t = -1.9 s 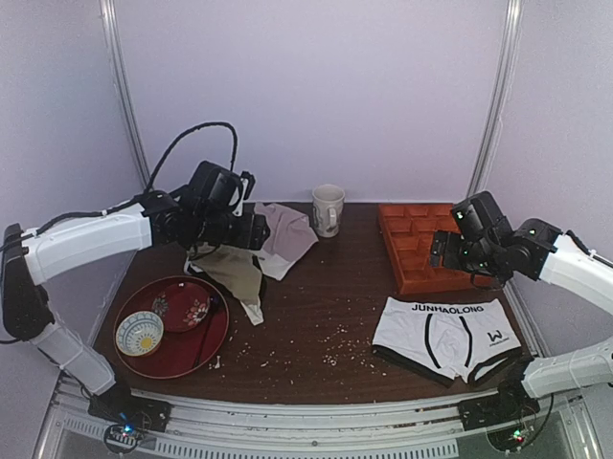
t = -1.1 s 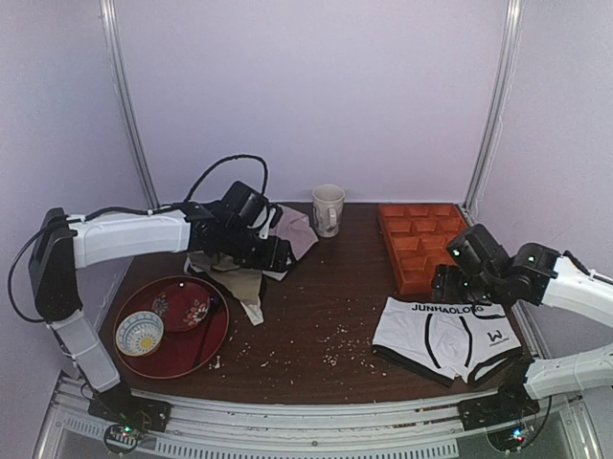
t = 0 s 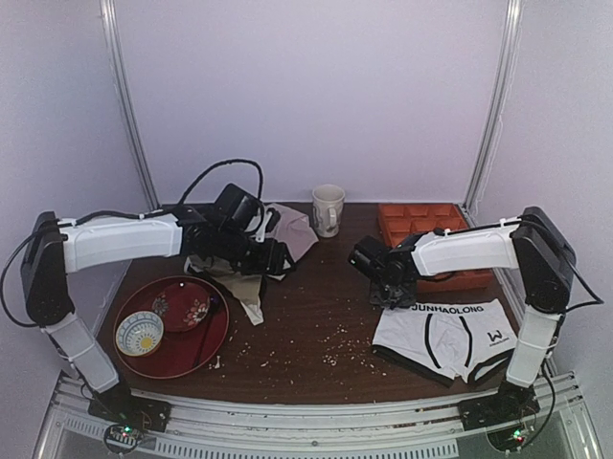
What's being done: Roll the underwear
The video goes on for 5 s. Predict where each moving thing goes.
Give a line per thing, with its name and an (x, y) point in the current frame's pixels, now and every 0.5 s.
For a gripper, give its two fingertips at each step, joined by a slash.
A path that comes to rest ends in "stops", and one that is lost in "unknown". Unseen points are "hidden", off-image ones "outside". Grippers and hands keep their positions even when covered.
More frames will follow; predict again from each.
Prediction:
white boxer briefs with black trim: (446, 338) (446, 338) (422, 330) (364, 329) (351, 330) stops
left gripper: (288, 273)/(296, 265) (276, 270)/(285, 262) (251, 261)/(259, 252) (209, 254)/(217, 245) (203, 263)/(211, 255) (226, 288)/(233, 280) (262, 311)/(269, 303) (280, 316)/(285, 309) stops
right gripper: (375, 307)/(393, 308) (381, 309)/(389, 309) (353, 307)/(360, 307) (287, 314)/(293, 313) (278, 316)/(286, 316) (310, 303)/(324, 303) (331, 315)/(344, 314) (341, 313)/(355, 312) (327, 331)/(341, 329) (313, 349)/(327, 347) (302, 372)/(314, 374)

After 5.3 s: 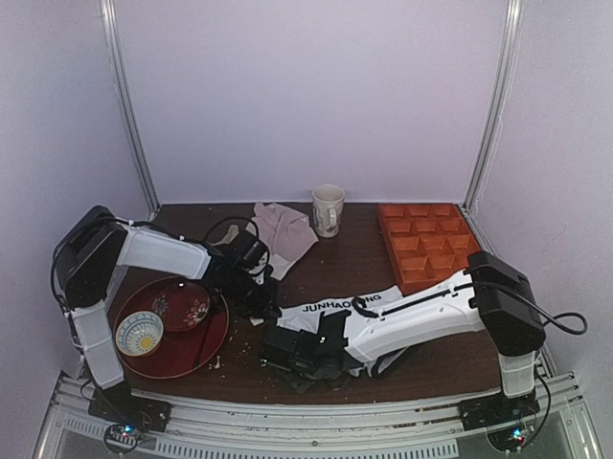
white boxer briefs with black trim: (351, 330) (351, 330) (340, 334) (319, 337) (313, 340) (317, 339) (323, 336) (329, 337) (334, 335) (338, 333) (341, 332)
left gripper: (277, 318)/(282, 313) (278, 317)/(281, 314) (269, 309)/(273, 305) (241, 304)/(244, 300) (251, 290)/(255, 287) (277, 288)/(281, 285) (304, 287)/(308, 284) (327, 291)/(330, 288) (337, 292)/(341, 289) (343, 290)/(347, 287) (347, 289)/(352, 286)
right gripper: (294, 386)/(306, 392) (293, 387)/(303, 393) (281, 387)/(287, 391) (266, 380)/(272, 383) (277, 369)/(283, 370) (298, 360)/(303, 362) (320, 350)/(324, 354) (346, 345)/(349, 350) (363, 342)/(366, 347) (370, 339)/(373, 343) (374, 337)/(377, 342)

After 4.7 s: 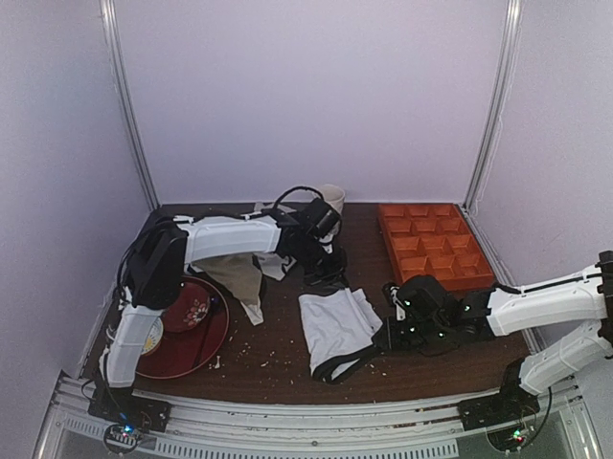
white boxer briefs with black trim: (340, 333) (341, 332) (343, 332) (344, 331) (344, 331) (344, 331) (339, 332) (321, 333) (315, 331) stops
left gripper: (345, 289)/(349, 286) (348, 289)/(353, 286) (352, 289)/(358, 285) (355, 289)/(363, 285) (355, 289)/(364, 284) (352, 288)/(363, 284) (338, 287)/(350, 282) (309, 290)/(320, 286) (300, 300)/(311, 298) (304, 315)/(315, 313) (310, 324)/(322, 322)
right gripper: (373, 338)/(375, 342) (375, 337)/(378, 342) (378, 336)/(381, 342) (381, 336)/(384, 341) (381, 332)/(386, 343) (379, 330)/(386, 343) (370, 338)/(379, 350) (344, 350)/(355, 362) (356, 320)/(362, 329) (351, 311)/(359, 319) (350, 311)/(358, 319)

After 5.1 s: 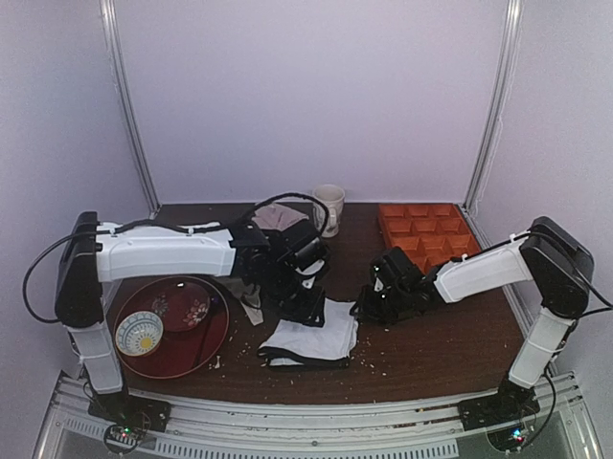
left gripper: (312, 326)/(324, 324) (323, 342)/(334, 341) (330, 357)/(342, 358) (339, 361)/(351, 363) (341, 361)/(355, 363) (337, 366)/(351, 369) (335, 368)/(351, 372) (341, 365)/(357, 368) (343, 370)/(358, 373) (345, 372)/(357, 375) (348, 371)/(357, 373)
right gripper: (351, 311)/(358, 319) (353, 314)/(361, 321) (353, 314)/(361, 321) (353, 314)/(361, 321) (353, 314)/(361, 321) (354, 314)/(361, 321) (355, 315)/(360, 320) (356, 316)/(360, 319) (356, 316)/(360, 319) (357, 316)/(361, 319) (373, 319)/(377, 323)

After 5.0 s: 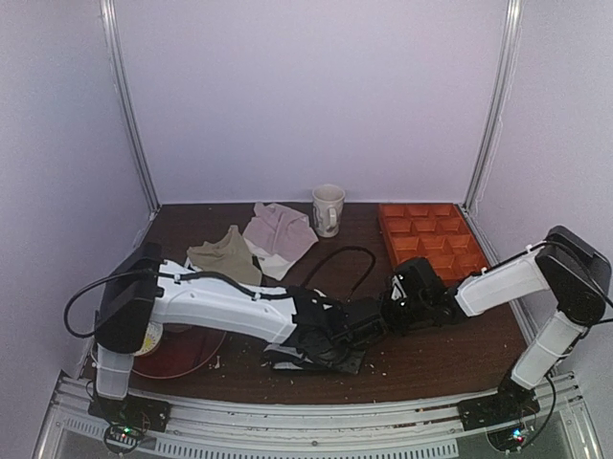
left gripper: (349, 371)/(357, 373) (344, 360)/(350, 360) (331, 353)/(337, 352) (316, 347)/(321, 345) (310, 349)/(315, 347) (303, 353)/(310, 351) (297, 353)/(304, 351) (294, 351)/(303, 348) (295, 340)/(306, 336) (300, 332)/(312, 328) (303, 348)/(317, 345)
right gripper: (374, 319)/(377, 323) (377, 309)/(381, 314) (360, 300)/(365, 304) (343, 299)/(348, 303) (340, 304)/(345, 308) (338, 306)/(344, 310) (337, 305)/(345, 310) (335, 298)/(347, 305) (337, 295)/(350, 303) (338, 299)/(351, 306) (332, 311)/(344, 316)

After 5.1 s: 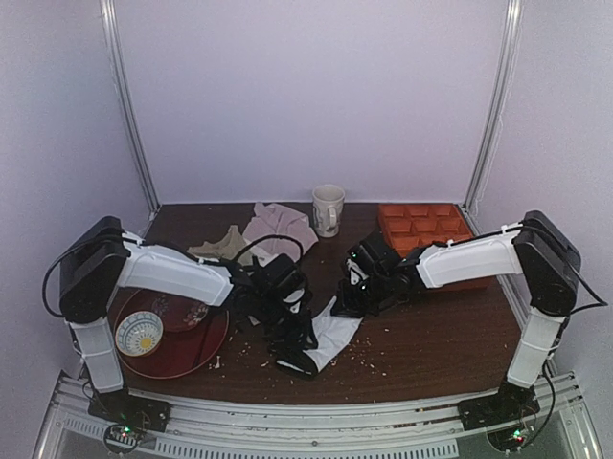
left gripper: (304, 350)/(317, 347) (304, 353)/(317, 350) (304, 351)/(317, 348) (303, 349)/(315, 345) (293, 354)/(305, 350) (282, 341)/(295, 337) (265, 333)/(278, 330) (257, 349)/(270, 347) (264, 336)/(278, 333) (271, 312)/(285, 309) (273, 300)/(286, 298)
right gripper: (331, 313)/(344, 317) (339, 318)/(351, 322) (346, 310)/(357, 315) (350, 311)/(361, 315) (355, 327)/(363, 333) (362, 336)/(368, 345) (357, 314)/(366, 321) (340, 308)/(351, 312) (343, 325)/(354, 332) (342, 345)/(351, 354) (336, 354)/(344, 362)

